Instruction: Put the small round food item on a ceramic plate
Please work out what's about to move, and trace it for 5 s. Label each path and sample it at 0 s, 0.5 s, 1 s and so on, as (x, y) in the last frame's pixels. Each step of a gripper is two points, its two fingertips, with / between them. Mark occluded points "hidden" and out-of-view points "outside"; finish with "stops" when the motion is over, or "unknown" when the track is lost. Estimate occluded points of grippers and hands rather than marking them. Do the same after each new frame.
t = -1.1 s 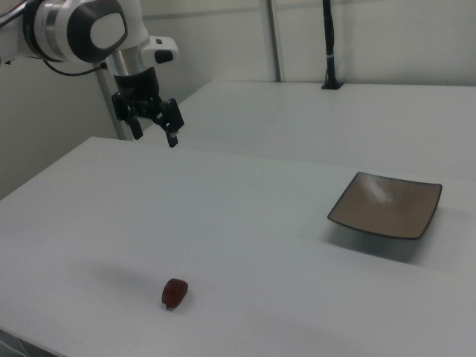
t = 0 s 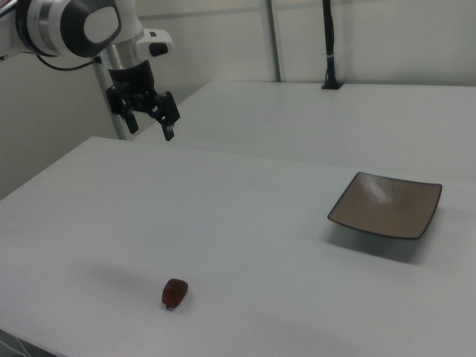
small dark red food item: (175, 293) (175, 293) (175, 293) (175, 293) (175, 293) (175, 293) (175, 293) (176, 294) (178, 291) (190, 270) (225, 228)
gripper: (169, 139)/(137, 133) (148, 141)/(114, 135) (138, 178)/(104, 172) (141, 222)/(107, 216) (155, 265)/(121, 261) (173, 277)/(140, 273) (186, 287)/(155, 283) (185, 296)/(164, 293) (182, 296)/(173, 295) (191, 271)/(183, 270) (219, 221)/(211, 221)

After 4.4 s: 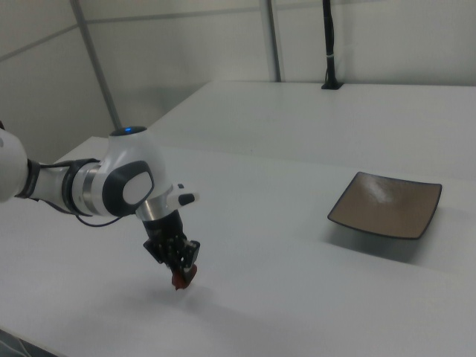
small dark red food item: (184, 276) (220, 234) (255, 193) (296, 189) (337, 191) (376, 194) (381, 202) (384, 206) stops
gripper: (188, 278)/(180, 277) (213, 231)/(205, 230) (254, 193)/(246, 192) (309, 183)/(300, 182) (359, 187)/(349, 186) (383, 194)/(372, 194) (388, 206)/(376, 206) (395, 207)/(370, 207) (395, 191)/(361, 191) (350, 138)/(313, 140) (251, 122)/(218, 117)

